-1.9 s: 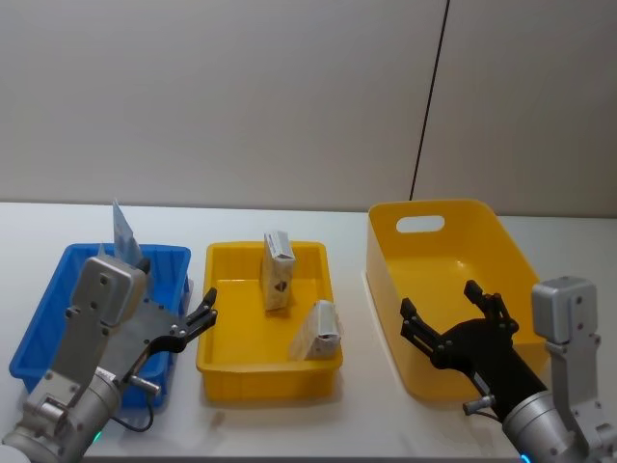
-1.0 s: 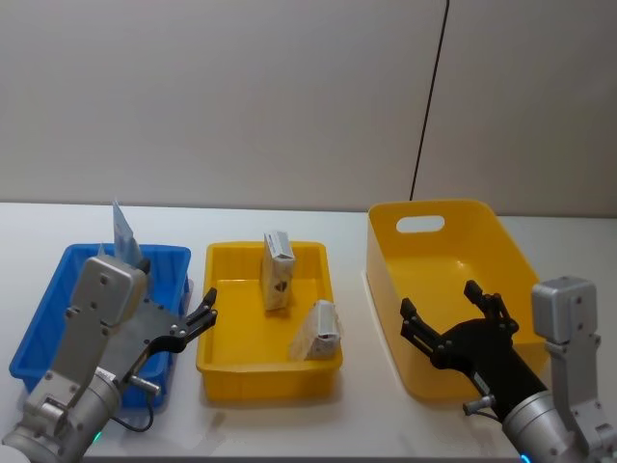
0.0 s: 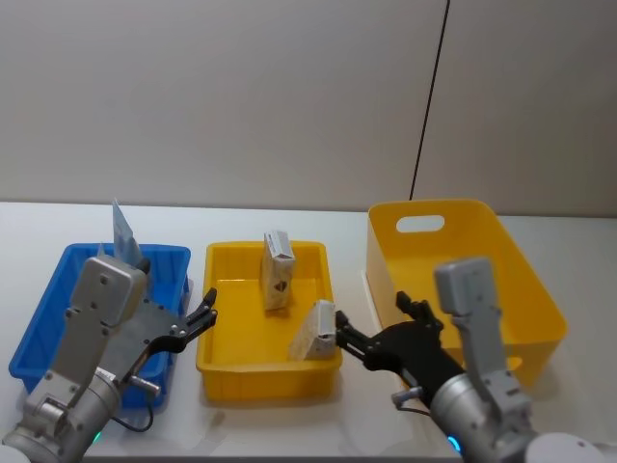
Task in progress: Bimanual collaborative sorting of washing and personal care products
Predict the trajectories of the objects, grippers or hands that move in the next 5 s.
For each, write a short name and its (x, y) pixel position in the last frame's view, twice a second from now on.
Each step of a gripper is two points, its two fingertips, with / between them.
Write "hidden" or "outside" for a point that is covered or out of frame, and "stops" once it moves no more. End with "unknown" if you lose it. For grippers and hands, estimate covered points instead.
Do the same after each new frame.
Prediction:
small beige and white carton: (315, 335) (315, 335) (315, 335) (313, 334) (308, 331) (299, 328) (299, 311) (306, 278) (358, 232) (416, 219) (432, 243)
robot's right gripper: (336, 315)/(395, 295) (305, 322)/(362, 305) (287, 325)/(343, 311) (279, 327)/(334, 315) (268, 329)/(321, 316) (275, 329)/(305, 321) (279, 317)/(300, 312) (286, 280)/(308, 274) (340, 229)/(362, 224) (411, 211)/(435, 208) (421, 237)/(443, 233)

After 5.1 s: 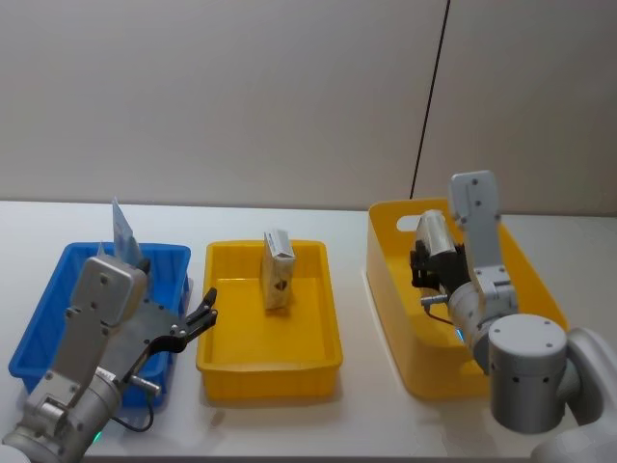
small beige and white carton: (434, 249) (431, 281) (429, 312) (427, 338) stops
light blue and white pouch: (109, 313) (109, 313) (109, 313) (109, 313) (109, 313) (109, 313) (109, 313) (109, 312) (109, 310) (110, 303) (116, 290)
robot's left gripper: (149, 263)/(211, 294) (149, 263)/(211, 294) (149, 263)/(211, 294) (117, 255)/(182, 284) (80, 259)/(147, 282) (69, 276)/(133, 294) (72, 277)/(132, 294) (88, 277)/(130, 289) (103, 282)/(119, 286) (105, 274)/(118, 278) (115, 262)/(127, 267)
robot's right gripper: (421, 243)/(443, 239) (410, 258)/(454, 249) (396, 252)/(454, 239) (390, 245)/(448, 231) stops

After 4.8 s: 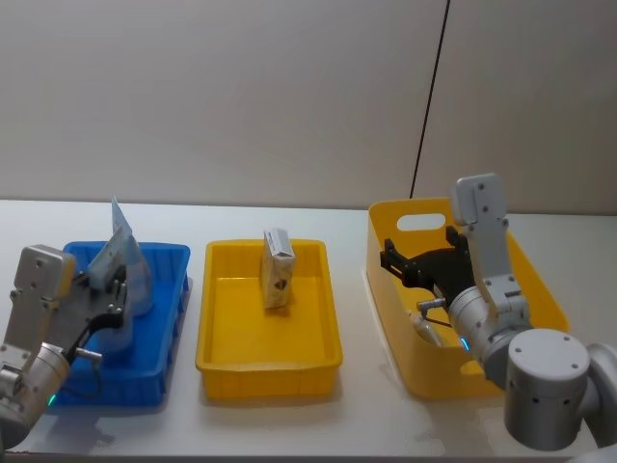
light blue and white pouch: (111, 294) (124, 285) (130, 283) (133, 284) (136, 275) (140, 234) (176, 209) (214, 204) (246, 210) (273, 214) (276, 216)
robot's left gripper: (108, 266)/(121, 271) (126, 258)/(138, 264) (133, 258)/(144, 265) (137, 260)/(148, 268) (139, 255)/(150, 263) (139, 207)/(151, 215) (171, 177)/(183, 186) (235, 183)/(245, 193) (267, 190)/(277, 200) (277, 192)/(287, 202) (280, 192)/(290, 203)
robot's right gripper: (387, 242)/(446, 228) (387, 242)/(446, 228) (387, 242)/(446, 228) (387, 242)/(446, 228) (387, 242)/(446, 228) (387, 242)/(446, 228) (387, 242)/(446, 228) (387, 242)/(446, 228) (386, 243)/(445, 229) (369, 253)/(426, 233) (338, 275)/(390, 244)

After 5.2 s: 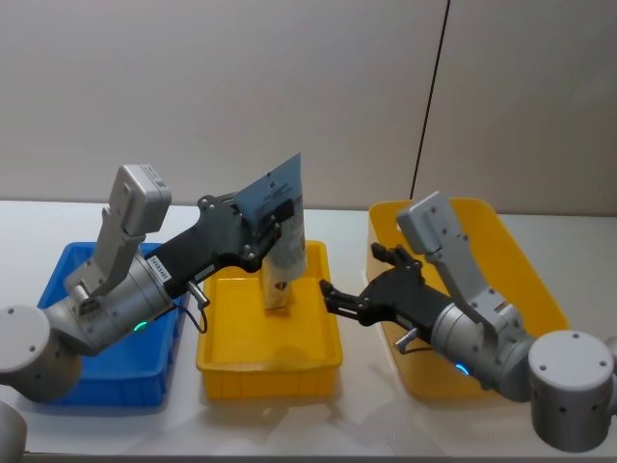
light blue and white pouch: (277, 216) (278, 216) (277, 217) (276, 220) (276, 222) (277, 227) (281, 229) (308, 217) (351, 214) (394, 211) (437, 208)
robot's left gripper: (281, 193)/(290, 203) (281, 192)/(291, 203) (281, 192)/(291, 203) (281, 192)/(291, 203) (281, 192)/(291, 203) (279, 188)/(296, 206) (270, 176)/(307, 217) (266, 173)/(310, 222) stops
robot's right gripper: (321, 285)/(370, 248) (293, 289)/(338, 244) (283, 273)/(326, 227) (267, 270)/(308, 224) (249, 270)/(283, 233) (239, 272)/(265, 243) (238, 266)/(265, 238) (270, 247)/(300, 224) (322, 232)/(355, 216) (383, 227)/(416, 216) (414, 244)/(447, 234)

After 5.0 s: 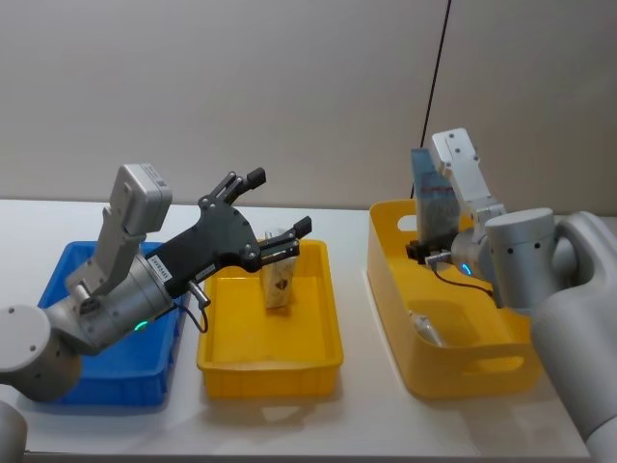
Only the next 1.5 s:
light blue and white pouch: (437, 208) (442, 223) (433, 261) (426, 292)
robot's right gripper: (414, 244)/(447, 234) (421, 262)/(452, 251) (418, 270)/(461, 255) (415, 267)/(465, 251)

